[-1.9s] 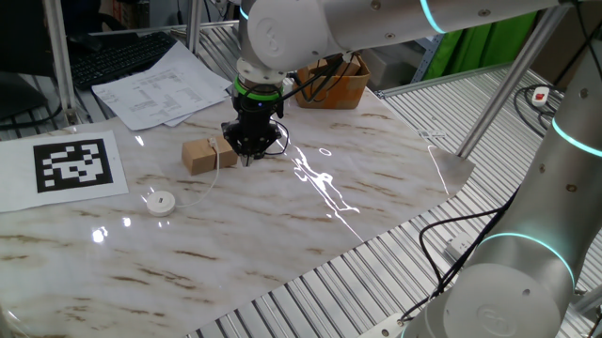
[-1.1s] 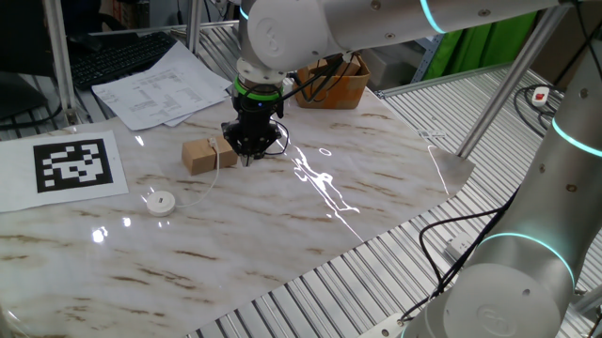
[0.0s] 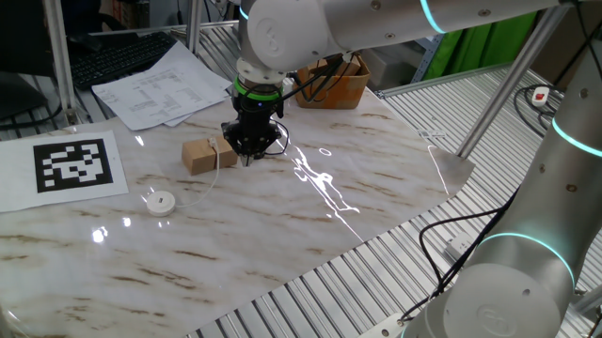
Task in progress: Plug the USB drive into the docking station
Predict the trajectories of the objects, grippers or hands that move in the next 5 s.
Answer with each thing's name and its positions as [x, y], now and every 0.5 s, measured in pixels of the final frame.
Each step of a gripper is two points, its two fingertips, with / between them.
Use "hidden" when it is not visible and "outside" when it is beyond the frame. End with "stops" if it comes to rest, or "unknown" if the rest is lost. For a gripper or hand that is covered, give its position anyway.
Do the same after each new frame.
gripper: [245, 164]/[245, 164] [245, 164]/[245, 164] [245, 164]/[245, 164] [245, 164]/[245, 164] [245, 164]/[245, 164] [245, 164]/[245, 164] [245, 164]/[245, 164] [245, 164]/[245, 164] [245, 165]/[245, 165] [250, 163]/[250, 163] [260, 162]/[260, 162]

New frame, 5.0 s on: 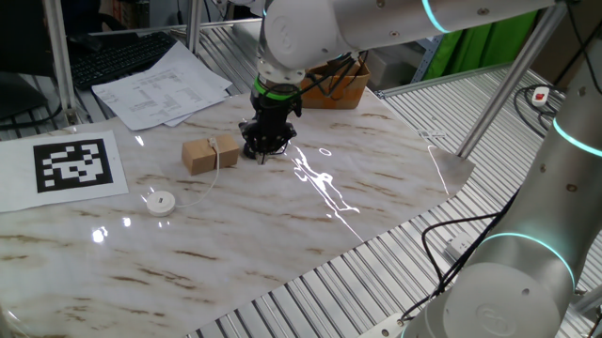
gripper: [259, 162]/[259, 162] [260, 162]/[260, 162] [258, 159]/[258, 159] [256, 160]/[256, 160] [257, 164]/[257, 164] [256, 164]/[256, 164] [257, 164]/[257, 164] [254, 164]/[259, 164] [246, 161]/[254, 160] [232, 151]/[240, 151] [230, 151]/[238, 150]

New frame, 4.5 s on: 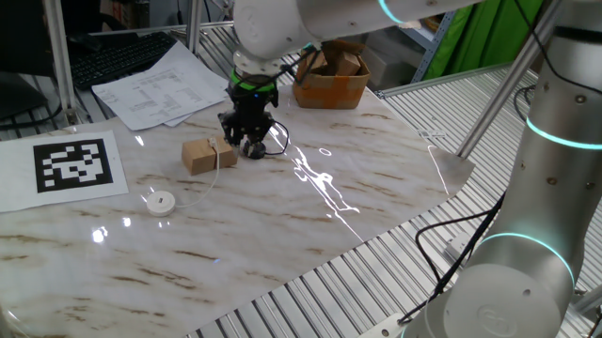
gripper: [236, 154]/[244, 154] [229, 150]/[237, 150] [230, 150]/[238, 150] [214, 137]/[222, 136] [208, 131]/[216, 130] [206, 134]/[213, 133] [207, 135]/[215, 134] [208, 139]/[215, 137] stops

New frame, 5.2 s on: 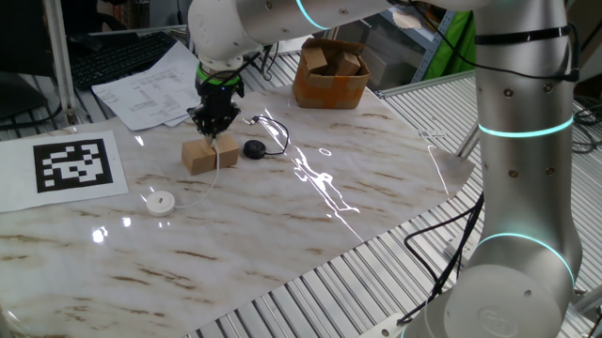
white USB plug: [213, 142] [214, 140] [222, 135] [231, 130] [245, 132] [249, 129] [251, 127] [254, 127] [260, 126] stops
round white USB hub: [161, 203] [161, 203] [166, 200] [170, 198] [187, 196] [191, 195] [192, 194] [192, 194] [194, 192] stops
gripper: [210, 142]/[212, 141] [211, 139]/[213, 138] [216, 131]/[218, 131] [232, 133]/[234, 133] [244, 135]/[245, 135] [249, 131]/[251, 131] [249, 132]/[251, 131] [249, 131]/[252, 131] [258, 129]/[260, 130] stops

